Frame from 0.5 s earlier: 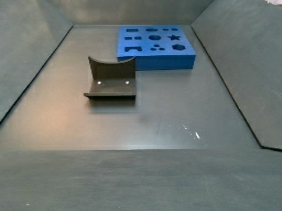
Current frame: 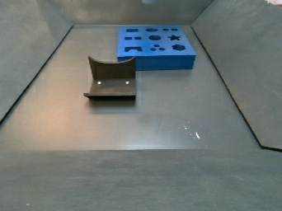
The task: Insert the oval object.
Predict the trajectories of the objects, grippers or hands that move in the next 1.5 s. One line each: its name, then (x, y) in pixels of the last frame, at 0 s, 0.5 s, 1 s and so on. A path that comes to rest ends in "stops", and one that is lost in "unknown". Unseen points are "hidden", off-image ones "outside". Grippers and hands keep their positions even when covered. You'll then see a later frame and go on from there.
light blue oval peg: (149, 0) (152, 5) (152, 13) (154, 18)

